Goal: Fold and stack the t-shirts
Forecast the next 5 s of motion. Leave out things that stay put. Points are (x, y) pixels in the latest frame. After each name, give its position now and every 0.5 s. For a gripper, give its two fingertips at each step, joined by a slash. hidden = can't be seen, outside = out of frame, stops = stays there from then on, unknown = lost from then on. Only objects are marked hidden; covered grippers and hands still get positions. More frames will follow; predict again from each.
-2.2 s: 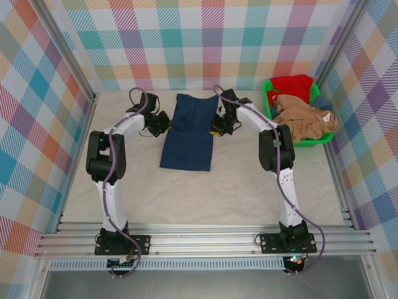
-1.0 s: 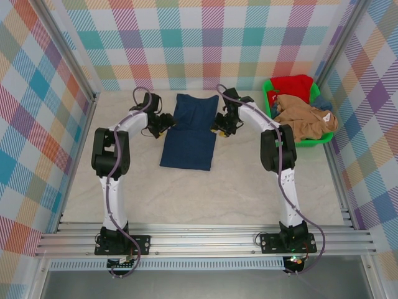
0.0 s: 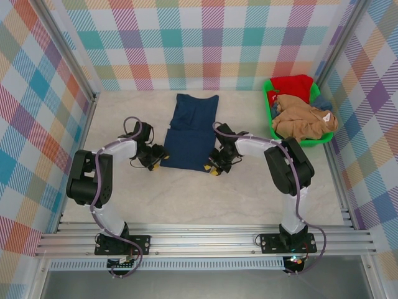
navy blue t-shirt: (191, 133) (192, 133) (192, 133) (192, 154) (194, 165) (193, 155) (191, 152) stops
robot's left gripper: (159, 165)/(167, 158) (161, 165)/(169, 158) (169, 163)/(169, 162) (180, 189)/(180, 189) (176, 195)/(176, 195) (169, 159)/(169, 159) (164, 138)/(164, 138) (156, 136)/(162, 126) (161, 149)/(166, 141) (186, 161)/(190, 154) (189, 157)/(194, 148)
robot's right gripper: (207, 169)/(211, 172) (207, 166)/(207, 166) (211, 166)/(211, 166) (222, 180)/(222, 180) (224, 182)/(224, 182) (215, 148)/(215, 148) (209, 130)/(209, 130) (204, 119)/(210, 124) (212, 130)/(218, 135) (208, 141)/(213, 144) (209, 143)/(215, 147)

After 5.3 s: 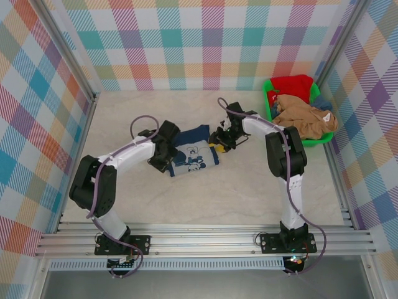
navy blue t-shirt: (190, 151) (190, 151) (184, 144) (165, 131) (141, 117) (123, 112) (116, 109) stops
robot's left gripper: (164, 167)/(171, 158) (165, 163)/(172, 158) (167, 148)/(167, 148) (139, 124)/(139, 124) (117, 109)/(117, 109) (97, 102)/(98, 102) (99, 103)/(99, 103) (91, 108)/(103, 101) (104, 113)/(113, 101) (109, 110)/(112, 103) (108, 114)/(111, 106)
robot's right gripper: (209, 146)/(215, 150) (208, 147)/(214, 150) (211, 146)/(217, 150) (220, 143)/(227, 147) (229, 154)/(235, 158) (231, 158)/(237, 163) (231, 158)/(237, 162) (230, 158)/(236, 162) (228, 153)/(234, 158) (228, 152)/(234, 156) (231, 155)/(238, 159)

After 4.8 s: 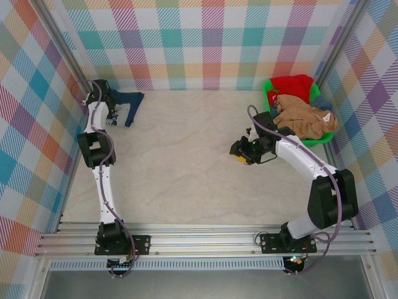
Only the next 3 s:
robot's left gripper: (108, 112)/(111, 105) (107, 119)/(110, 110) (106, 117)/(115, 99) (124, 141)/(146, 132) (120, 151)/(142, 147) stops
robot's right gripper: (231, 155)/(237, 159) (231, 156)/(237, 160) (241, 141)/(260, 152) (274, 153)/(297, 159) (265, 147)/(286, 149) (267, 144)/(288, 146) (267, 142)/(288, 144)

